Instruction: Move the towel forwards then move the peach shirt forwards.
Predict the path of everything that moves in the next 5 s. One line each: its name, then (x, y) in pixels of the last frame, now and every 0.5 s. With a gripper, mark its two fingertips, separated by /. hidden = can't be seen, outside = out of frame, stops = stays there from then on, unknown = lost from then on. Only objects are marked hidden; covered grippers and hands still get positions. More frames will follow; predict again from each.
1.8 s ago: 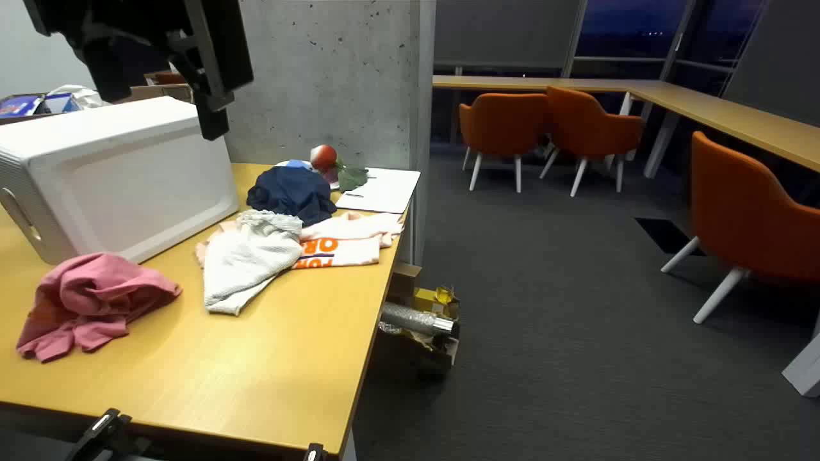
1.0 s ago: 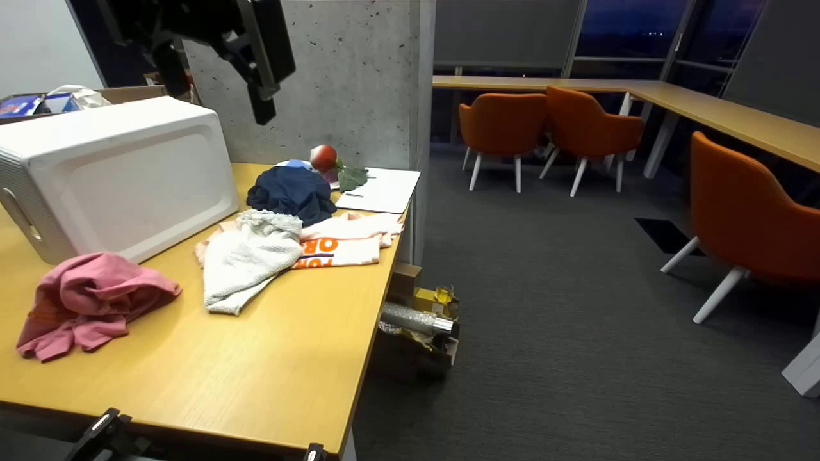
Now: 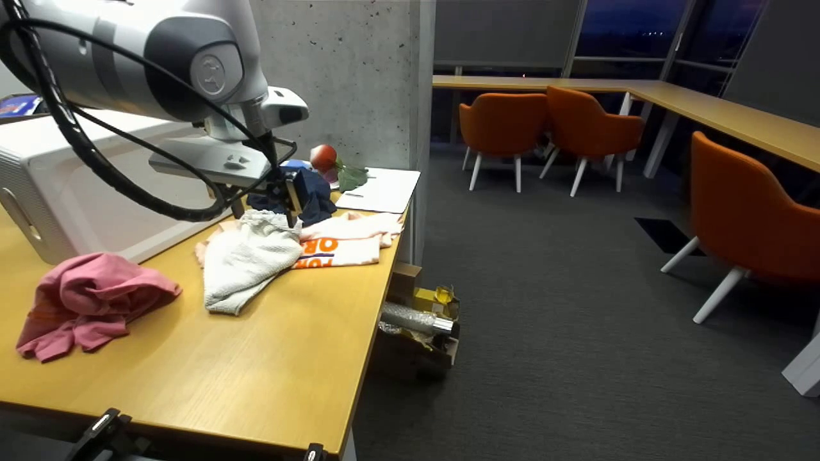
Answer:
white towel: (247, 257) (247, 261) (247, 261) (249, 261) (250, 260) (256, 256) (256, 254) (254, 287) (251, 320) (247, 348) (245, 353)
peach printed shirt: (307, 242) (307, 242) (307, 242) (307, 242) (307, 242) (308, 242) (310, 243) (304, 255) (299, 266) (294, 275) (293, 275)
gripper: (292, 224)/(243, 217) (263, 238)/(216, 234) (263, 241)/(216, 238) (264, 280)/(218, 276) (265, 294)/(224, 291) (254, 290)/(238, 289) (238, 293)/(230, 292) (209, 312)/(202, 310) (214, 376)/(206, 373) (226, 415)/(213, 409) (276, 368)/(240, 352)

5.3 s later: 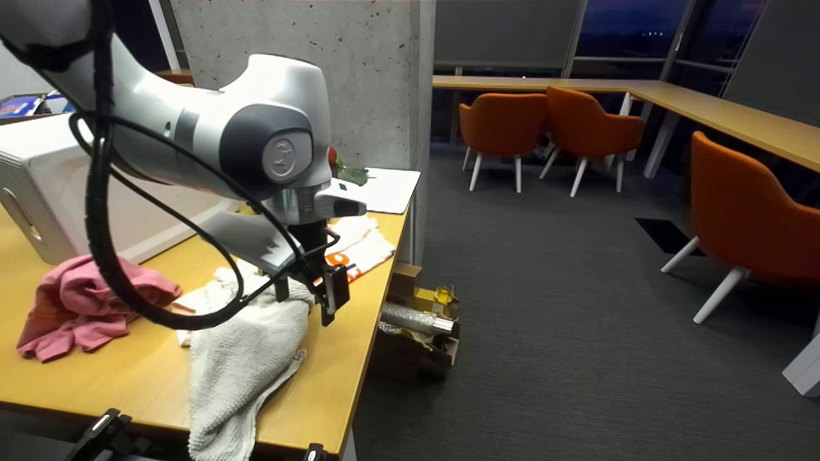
white towel: (243, 355) (243, 355) (244, 354) (246, 353) (250, 351) (254, 348) (274, 329) (303, 283) (309, 263) stops
peach printed shirt: (293, 275) (293, 275) (293, 275) (293, 275) (292, 271) (290, 268) (292, 252) (288, 215) (269, 173) (245, 156) (223, 178)
gripper: (327, 321)/(285, 301) (369, 295)/(332, 275) (384, 288)/(350, 270) (380, 259)/(348, 243) (370, 261)/(341, 247) (361, 252)/(349, 247) (343, 215)/(341, 215) (308, 156)/(306, 155) (264, 99)/(262, 99) (218, 62)/(215, 61) (183, 66)/(181, 65)

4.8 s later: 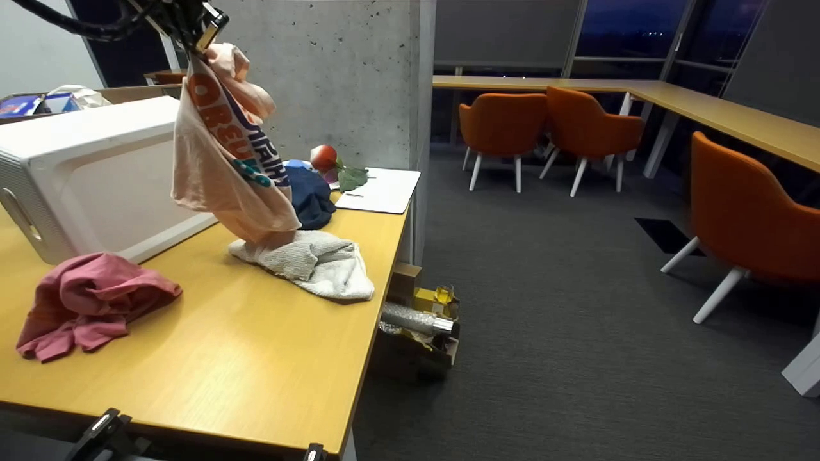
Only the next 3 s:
peach printed shirt: (232, 154) (211, 214) (197, 276) (228, 347) (225, 361) stops
gripper: (202, 65)/(200, 64) (148, 72)/(145, 71) (191, 181)/(188, 181) (219, 274)/(216, 273) (212, 317)/(210, 316) (231, 313)/(211, 303) (253, 272)/(212, 253)

